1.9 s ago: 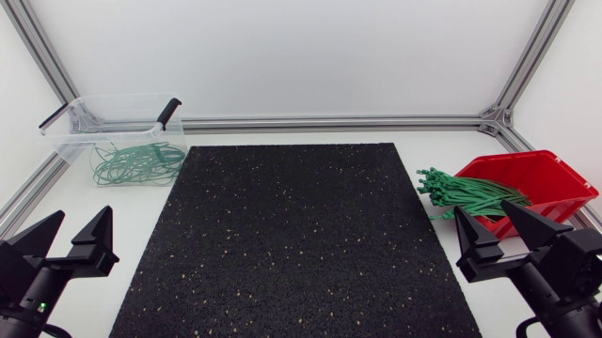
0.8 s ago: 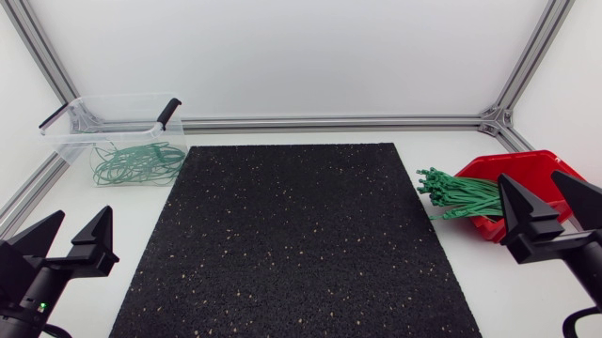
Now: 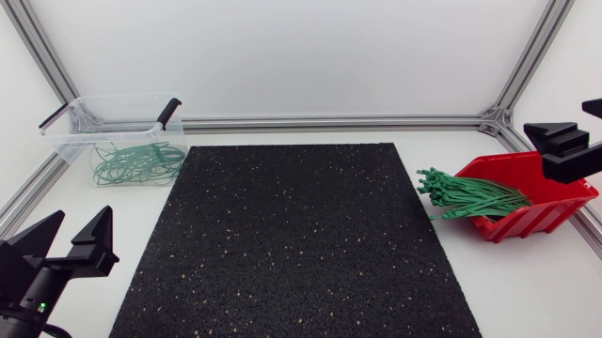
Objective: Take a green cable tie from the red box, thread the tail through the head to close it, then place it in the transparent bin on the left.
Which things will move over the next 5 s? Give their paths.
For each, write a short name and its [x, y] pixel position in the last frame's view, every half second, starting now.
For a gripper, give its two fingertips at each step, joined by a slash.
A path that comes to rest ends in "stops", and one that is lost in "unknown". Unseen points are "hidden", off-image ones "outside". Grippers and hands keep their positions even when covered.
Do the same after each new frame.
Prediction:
green cable tie: [500, 203] [500, 203] [500, 203] [500, 203] [500, 203] [500, 203] [500, 203] [500, 203] [507, 197] [502, 182] [467, 167]
robot's right gripper: [518, 128]/[585, 104] [500, 195]/[530, 160] [518, 236]/[522, 189] [510, 252]/[500, 206] [502, 239]/[491, 202] [483, 225]/[476, 203] [475, 227]/[471, 212] [473, 221]/[472, 216] [485, 201]/[485, 200] [486, 169]/[486, 169] [444, 137]/[444, 137]

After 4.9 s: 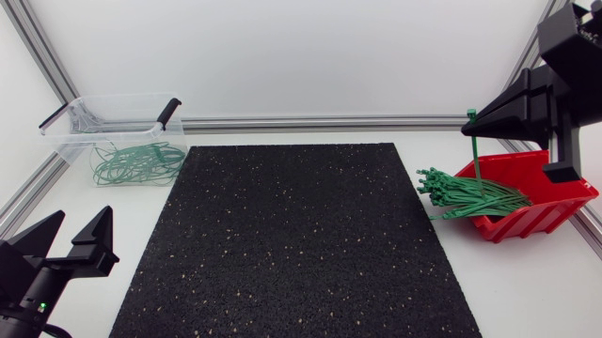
green cable tie: [477, 160] [425, 194] [387, 222] [358, 243] [348, 245] [342, 241] [334, 236] [318, 224] [303, 212] [291, 203] [291, 205]
robot's left gripper: [65, 212]/[116, 208] [65, 213]/[116, 208] [65, 213]/[116, 208] [67, 212]/[118, 209] [74, 211]/[125, 210] [86, 214]/[134, 213] [107, 195]/[150, 194] [159, 190]/[208, 198] [211, 184]/[265, 199] [245, 184]/[302, 206] [258, 175]/[315, 197]
robot's right gripper: [458, 134]/[458, 134] [401, 163]/[401, 163] [356, 190]/[356, 190] [332, 194]/[332, 194] [326, 186]/[326, 186] [321, 174]/[321, 174] [322, 163]/[322, 163] [311, 147]/[311, 147] [292, 144]/[292, 144] stops

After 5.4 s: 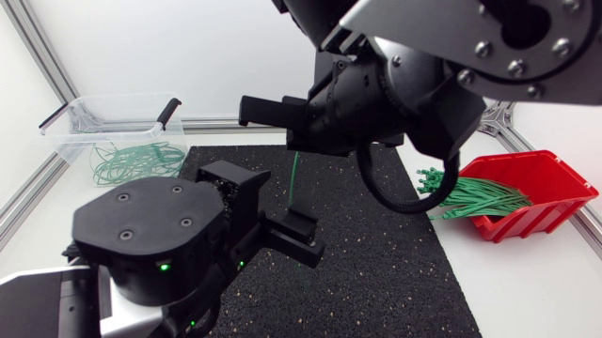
green cable tie: [290, 207] [295, 212] [292, 215] [280, 220] [272, 216] [267, 231] [267, 241] [275, 248] [282, 254] [286, 253] [287, 247]
robot's left gripper: [270, 175]/[317, 193] [277, 170]/[304, 179] [284, 172]/[300, 178] [292, 175]/[294, 175] [285, 178]/[285, 178] [277, 187]/[277, 187] [289, 207]/[289, 208] [296, 210]/[296, 210] [303, 221]/[304, 221] stops
robot's right gripper: [293, 144]/[293, 144] [297, 149]/[297, 149] [294, 150]/[294, 150] [290, 148]/[291, 148] [282, 127]/[299, 130] [305, 132]/[322, 134] [317, 163]/[325, 151] [305, 205]/[306, 182] [298, 211]/[298, 194] [293, 210]/[293, 204] [291, 209]/[291, 209]

